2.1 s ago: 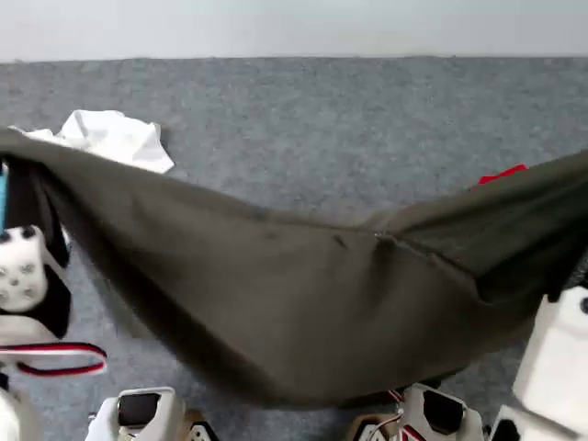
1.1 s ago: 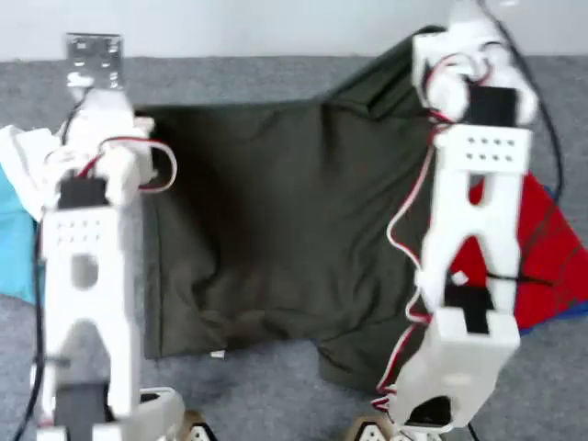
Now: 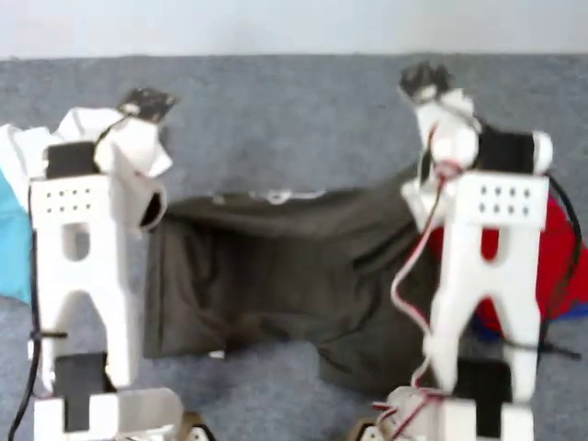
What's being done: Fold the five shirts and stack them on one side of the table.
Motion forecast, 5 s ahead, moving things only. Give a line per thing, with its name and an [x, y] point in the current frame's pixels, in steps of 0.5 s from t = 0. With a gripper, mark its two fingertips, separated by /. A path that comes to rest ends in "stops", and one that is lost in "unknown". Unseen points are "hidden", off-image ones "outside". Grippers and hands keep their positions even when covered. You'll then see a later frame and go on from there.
dark olive printed T-shirt: [301, 274] [300, 282] stops
left gripper: [154, 219]/[161, 221] [147, 276]/[153, 279] [147, 293]/[153, 297] [151, 313]/[156, 317] [146, 329]/[164, 347] [143, 322]/[170, 348] [149, 305]/[175, 327] [153, 298]/[178, 318] [153, 308]/[177, 327] [153, 318]/[176, 336] [157, 316]/[167, 324]
right gripper: [424, 204]/[431, 201] [421, 280]/[427, 277] [415, 312]/[421, 308] [412, 332]/[418, 327] [411, 333]/[417, 328] [409, 321]/[420, 315] [406, 301]/[424, 293] [404, 289]/[426, 279] [402, 288]/[425, 277] stops

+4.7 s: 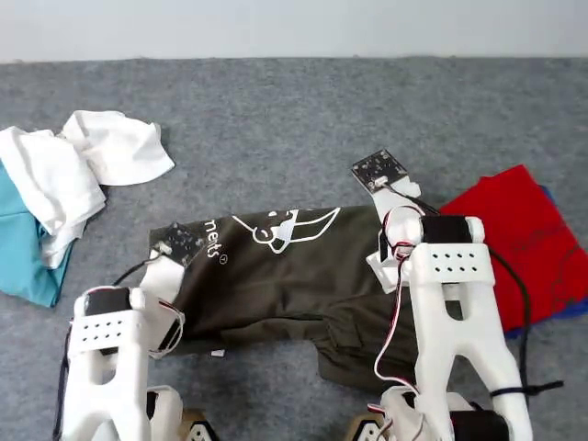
left gripper: [154, 319]/[172, 333] [158, 314]/[164, 319] [160, 330]/[165, 334] [151, 329]/[157, 333] [145, 329]/[151, 332] [144, 328]/[150, 331] stops
right gripper: [400, 289]/[422, 276] [400, 289]/[422, 277] [400, 289]/[422, 277] [397, 295]/[417, 283] [398, 304]/[416, 293] [406, 315]/[419, 307] [406, 321]/[416, 314] [414, 325]/[423, 320] [422, 330]/[430, 325] [428, 330]/[437, 326] [434, 329]/[443, 325]

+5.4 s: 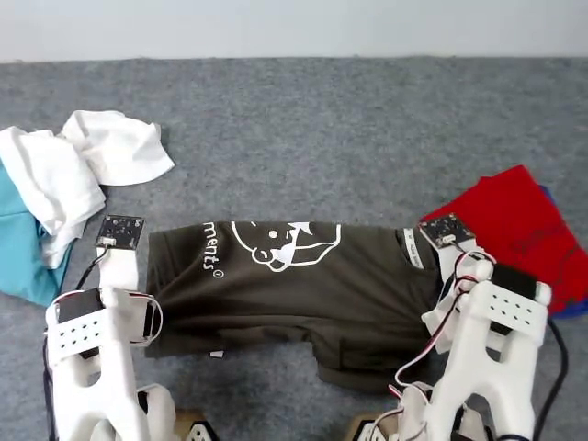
dark olive printed T-shirt: [300, 295] [298, 295] [298, 295] [298, 295] [291, 293] [268, 279] [252, 270] [252, 270] [252, 270] [252, 270] [259, 262]
left gripper: [141, 325]/[148, 327] [129, 297]/[152, 295] [126, 264]/[160, 260] [144, 246]/[170, 244] [150, 240]/[161, 240] [136, 202]/[143, 202] [126, 198]/[136, 199] [119, 193]/[149, 189] [110, 188]/[153, 187] [114, 197]/[159, 200] [120, 207]/[164, 213]
right gripper: [439, 329]/[447, 324] [438, 332]/[450, 326] [436, 335]/[452, 327] [436, 335]/[452, 327] [436, 335]/[452, 327] [436, 335]/[452, 327] [436, 331]/[457, 321] [397, 280]/[421, 263] [361, 265]/[385, 247] [360, 258]/[372, 250] [375, 224]/[384, 218]

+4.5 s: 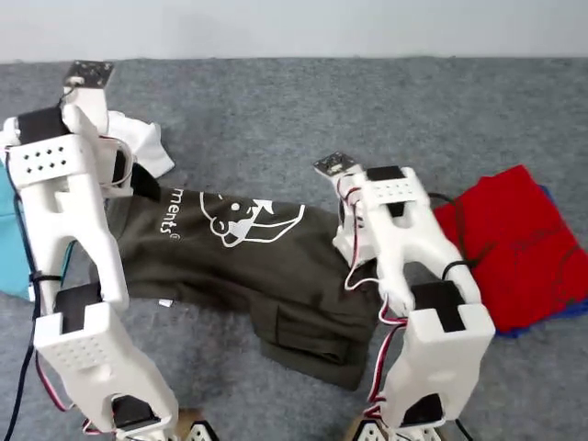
dark olive printed T-shirt: [252, 270] [259, 262] stops
left gripper: [114, 197]/[159, 200] [120, 207]/[164, 213] [132, 229]/[174, 235] [146, 254]/[185, 259] [157, 274]/[194, 278] [157, 274]/[194, 279] [157, 274]/[194, 280] stops
right gripper: [360, 258]/[372, 250] [375, 224]/[384, 218] [371, 258]/[383, 248] [362, 310]/[377, 295] [355, 351]/[372, 332] [355, 348]/[366, 335] [355, 353]/[363, 343] [356, 362]/[363, 353] [357, 368]/[363, 360] [362, 337]/[373, 325] [366, 292]/[384, 276]

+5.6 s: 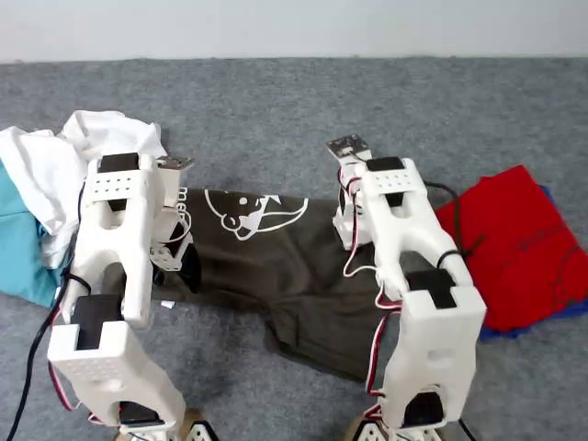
dark olive printed T-shirt: [259, 265] [273, 253] [287, 242] [287, 242] [287, 242] [286, 243] [286, 244] [286, 246] [287, 249] stops
left gripper: [159, 284]/[196, 292] [159, 284]/[196, 293] [159, 284]/[196, 293] [160, 292]/[197, 301] [161, 300]/[198, 309] stops
right gripper: [358, 247]/[379, 232] [378, 231]/[391, 221] [397, 215]/[404, 209] [391, 260]/[406, 247] [386, 305]/[408, 285] [387, 316]/[405, 299] [388, 326]/[402, 312] [390, 331]/[400, 320] [392, 327]/[400, 317] [394, 323]/[400, 315] [392, 305]/[398, 298]

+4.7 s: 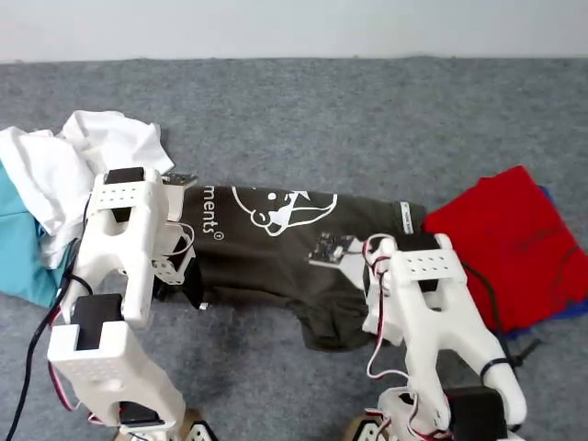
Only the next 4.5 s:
dark olive printed T-shirt: [288, 255] [285, 249] [283, 245] stops
right gripper: [395, 322]/[400, 314] [390, 293]/[396, 287] [389, 275]/[397, 268] [394, 271]/[405, 262] [388, 275]/[403, 264] [346, 316]/[362, 300] [337, 299]/[349, 287] [332, 290]/[345, 278] [327, 282]/[340, 270] [324, 277]/[337, 265]

